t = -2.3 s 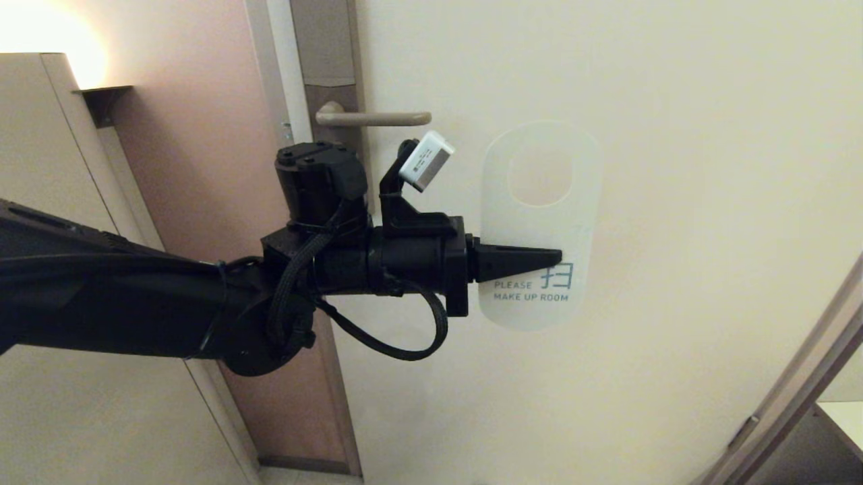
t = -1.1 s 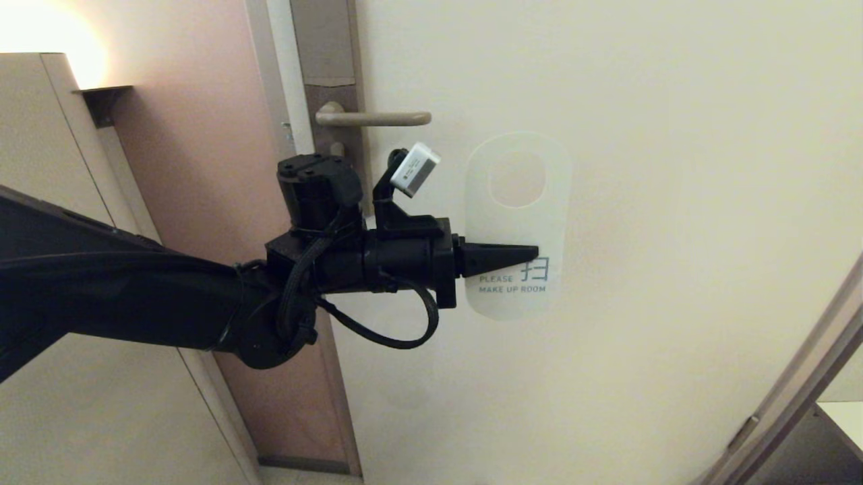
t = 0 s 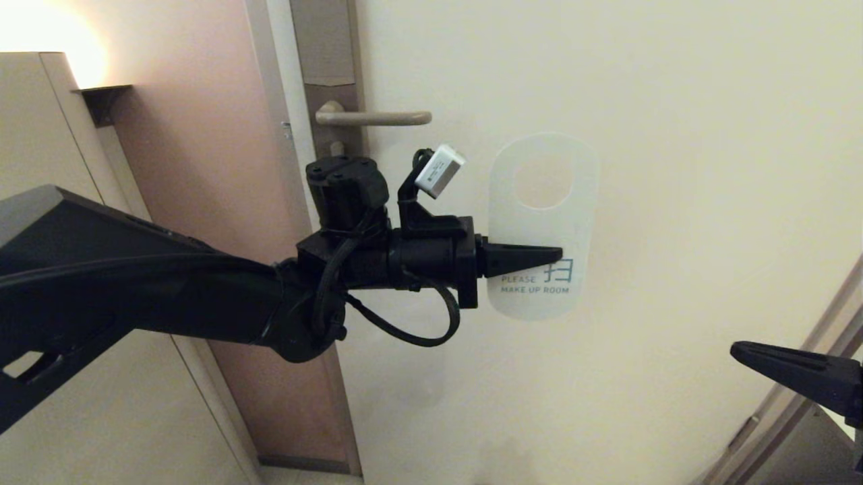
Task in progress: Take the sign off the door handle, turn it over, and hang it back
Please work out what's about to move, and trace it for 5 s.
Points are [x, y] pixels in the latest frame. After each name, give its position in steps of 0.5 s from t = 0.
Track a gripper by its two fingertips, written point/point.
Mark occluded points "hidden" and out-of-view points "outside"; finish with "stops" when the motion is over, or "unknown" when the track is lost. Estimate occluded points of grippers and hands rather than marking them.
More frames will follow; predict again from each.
door hanger sign: [541, 230] [549, 224] [557, 218] [559, 212] [557, 211] [570, 199] [587, 182] [607, 192] [619, 195] stops
robot's left gripper: [556, 258]/[557, 259] [574, 246]/[575, 248] [575, 247]/[576, 248] [577, 239]/[578, 240] [576, 240]/[577, 241] [584, 227]/[585, 229] [612, 213]/[614, 214] [632, 223]/[633, 224] [651, 226]/[652, 227] [655, 226]/[657, 227] [655, 220]/[657, 221]
robot's right gripper: [733, 345]/[733, 343] [670, 303]/[671, 301] [633, 286]/[633, 285] [618, 292]/[618, 291] [611, 317]/[618, 288] [608, 333]/[620, 283] [602, 299]/[617, 249] [614, 314]/[626, 257] [625, 341]/[633, 280] [625, 333]/[633, 276] [625, 327]/[633, 270]

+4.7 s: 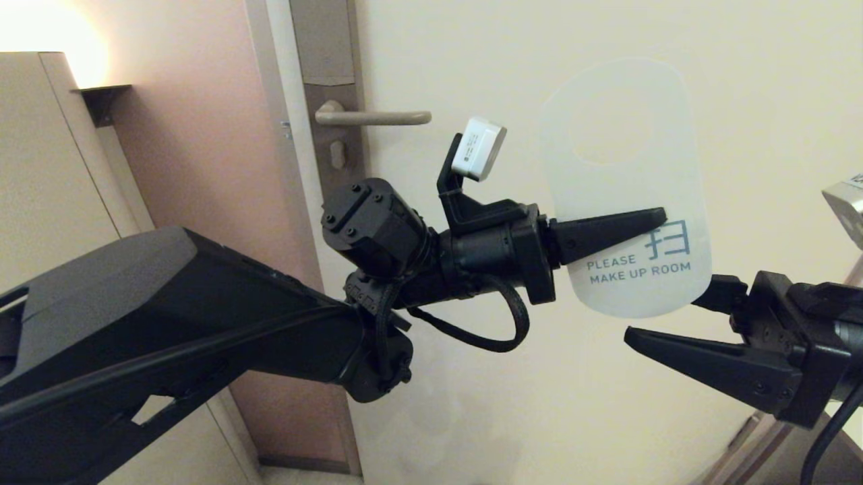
door hanger sign: [626, 191] [622, 191] [608, 205] [608, 207] [610, 209] [613, 211] [607, 223] [597, 229] [597, 228] [599, 224] [592, 218]
robot's left gripper: [656, 223]/[657, 224] [652, 219]/[653, 220] [636, 233]/[637, 234] [639, 237]/[640, 238] [635, 241]/[637, 242] [640, 245]/[641, 246] [635, 261]/[636, 262] [616, 271]/[617, 273] [623, 259]/[624, 261] stops
robot's right gripper: [625, 329]/[633, 273] [622, 326]/[632, 269] [596, 294]/[617, 245] [577, 298]/[603, 252] [578, 303]/[604, 256] [581, 304]/[606, 256] [581, 313]/[606, 264] [580, 318]/[605, 268] [580, 311]/[605, 262] [580, 311]/[605, 262] [589, 290]/[599, 270]

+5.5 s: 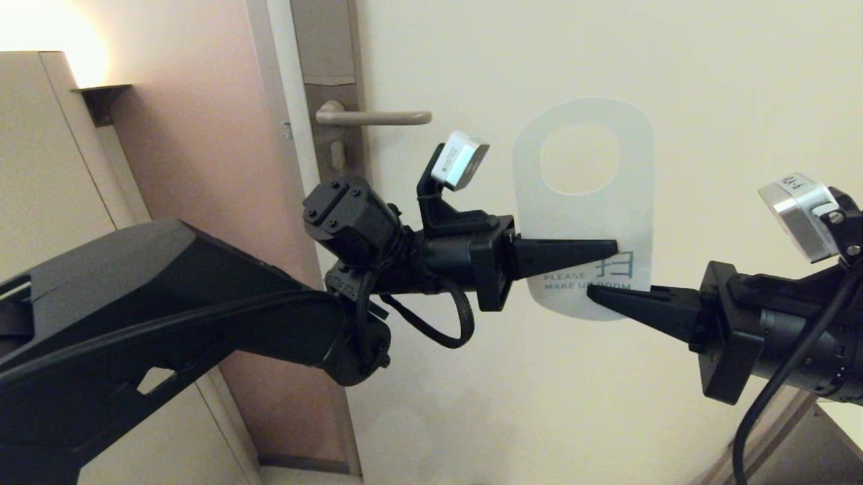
robot's left gripper: [625, 262]/[626, 264] [625, 263]/[626, 264] [625, 265]/[626, 267] [619, 256]/[635, 283] [590, 255]/[608, 290] [571, 250]/[587, 285] [556, 251]/[571, 287] [555, 259]/[562, 278] [548, 280]/[549, 280] [549, 279]/[549, 280] [548, 272]/[553, 289]

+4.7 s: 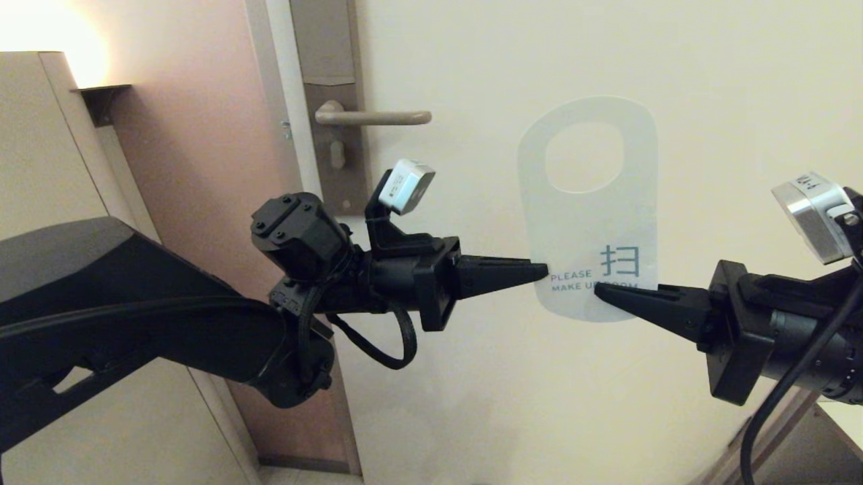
door hanger sign: [591, 213] [591, 213] [593, 212] [590, 214] [590, 214] [593, 214] [598, 219] [613, 210] [629, 202] [650, 192] [669, 186]
robot's left gripper: [550, 280]/[550, 281] [547, 269]/[555, 294] [521, 261]/[528, 293] [506, 259]/[513, 294] [507, 261]/[513, 291] [490, 265]/[490, 266] [397, 294]/[397, 295] [342, 329]/[342, 331] [256, 328]/[257, 329] [167, 377]/[168, 378] [89, 469]/[91, 469]
robot's right gripper: [599, 282]/[600, 281] [598, 283]/[599, 282] [598, 282]/[598, 281] [595, 283]/[595, 282] [595, 283]/[596, 282] [597, 282]/[598, 281] [602, 288]/[602, 288] [614, 282]/[614, 281] [630, 267]/[630, 266] [646, 257]/[646, 257] [662, 252]/[662, 252]

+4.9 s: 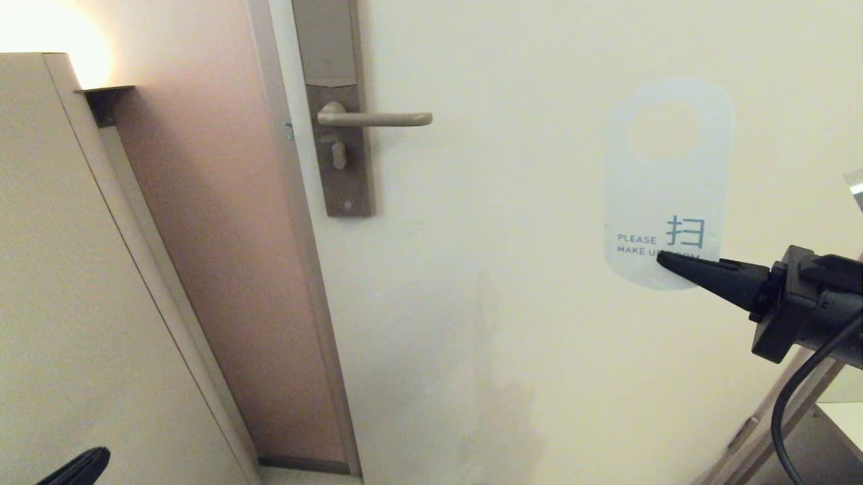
door hanger sign: [666, 187] [685, 181] [688, 179] [681, 162] [652, 150] [588, 146] [536, 132] [497, 122] [478, 115] [470, 117] [467, 124]
robot's left gripper: [100, 454]/[102, 455] outside outside stops
robot's right gripper: [660, 253]/[661, 252] [677, 246]/[678, 245] [681, 242]/[681, 241] [674, 228]/[675, 228] [642, 216]/[643, 215] [586, 208]/[587, 208] [525, 194]/[525, 193] [495, 185]/[496, 184] [480, 174]/[481, 174] [473, 170]/[474, 170] [467, 174]/[468, 173]

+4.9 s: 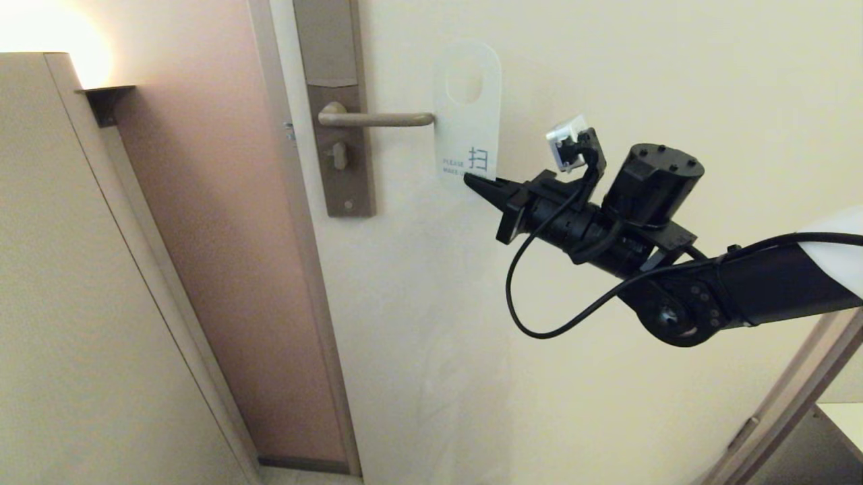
door hanger sign: [468, 123] [461, 133] [456, 145] [449, 150] [431, 155] [418, 160] [409, 163] [400, 166] stops
robot's right gripper: [467, 174]/[468, 173] [465, 182]/[465, 182] [462, 192]/[463, 192] [455, 197]/[456, 196] [438, 200]/[439, 199] [420, 209]/[421, 208] [400, 217]/[401, 216] [392, 226]/[403, 215] [379, 225]/[412, 194] [374, 212]/[418, 172] [399, 226]/[444, 181]

